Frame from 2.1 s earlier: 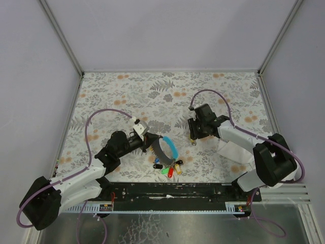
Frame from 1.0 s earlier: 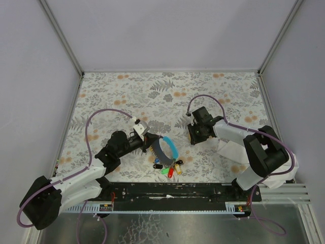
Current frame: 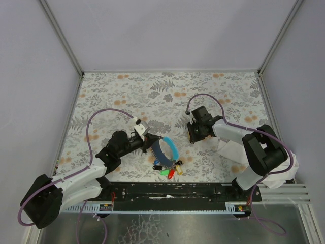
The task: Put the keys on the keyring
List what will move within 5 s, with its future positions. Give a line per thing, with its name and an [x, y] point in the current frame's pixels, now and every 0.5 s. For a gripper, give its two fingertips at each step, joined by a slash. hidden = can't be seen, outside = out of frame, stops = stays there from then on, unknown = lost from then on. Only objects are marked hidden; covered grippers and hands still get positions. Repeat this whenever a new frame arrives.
yellow-tagged key: [191, 139] [191, 137] [192, 136] [190, 137] [182, 140] stops
robot's left gripper: [160, 138]/[160, 138] [160, 138]/[160, 138] [159, 137]/[159, 137] [158, 137]/[158, 137] [156, 136]/[156, 136] [154, 135]/[154, 135] stops
robot's right gripper: [191, 141]/[193, 140] [191, 138]/[191, 138] [191, 134]/[191, 134] [190, 137]/[190, 137] [182, 141]/[182, 141] [180, 140]/[183, 139] [176, 130]/[181, 128] [179, 138]/[182, 136] [179, 140]/[181, 139] [178, 141]/[180, 140] [177, 141]/[179, 141]

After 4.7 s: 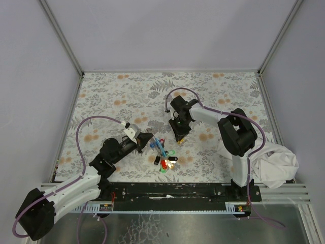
yellow-tagged key: [181, 141] [181, 142] [181, 143] [182, 143] hidden hidden [174, 134] [174, 136] [173, 138] [171, 143] [170, 146]
robot's left gripper: [153, 134]/[153, 134] [154, 134]/[154, 134] [154, 134]/[154, 134] [154, 134]/[154, 134] [154, 134]/[154, 134] [155, 137]/[155, 137] [159, 141]/[159, 141] [163, 142]/[163, 142] [163, 144]/[163, 144] [163, 146]/[163, 146] [164, 147]/[164, 147]
robot's right gripper: [177, 141]/[179, 140] [176, 142]/[178, 141] [176, 143]/[178, 142] [177, 142]/[177, 142] [177, 131]/[177, 131] [175, 124]/[175, 124] [173, 129]/[173, 129] [173, 132]/[173, 132] [171, 135]/[171, 135] [169, 143]/[169, 143] [169, 143]/[169, 143]

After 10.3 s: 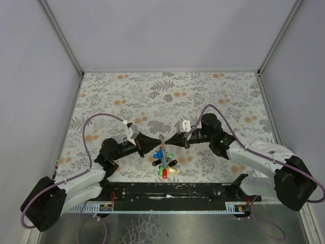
robot's left gripper: [161, 140]/[161, 140] [161, 139]/[161, 139] [160, 137]/[160, 137] [160, 137]/[160, 137] [160, 137]/[160, 137] [159, 136]/[159, 136] [159, 136]/[159, 136] [159, 136]/[159, 136] [158, 136]/[158, 136] [154, 134]/[156, 136] [158, 134]/[160, 139]

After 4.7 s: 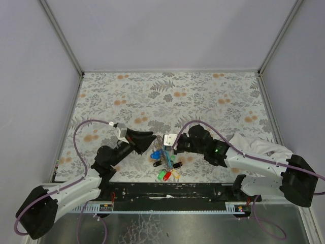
robot's left gripper: [154, 132]/[156, 135] [158, 136]/[161, 141] [159, 136]/[161, 142] [162, 138]/[163, 142] [163, 139]/[163, 140] [163, 140]/[163, 141] [162, 135]/[162, 135] [160, 131]/[160, 131] [160, 130]/[160, 130] [153, 127]/[156, 131] [160, 132]/[163, 139]

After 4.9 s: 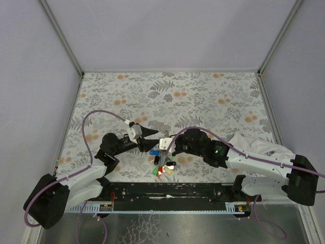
robot's left gripper: [159, 131]/[162, 138] [164, 134]/[165, 138] [165, 138]/[165, 138] [164, 135]/[164, 135] [161, 133]/[161, 133] [160, 132]/[160, 132] [160, 132]/[160, 132] [154, 126]/[157, 130] [160, 130]/[163, 138] [165, 132]/[165, 139] [166, 138]/[166, 141]

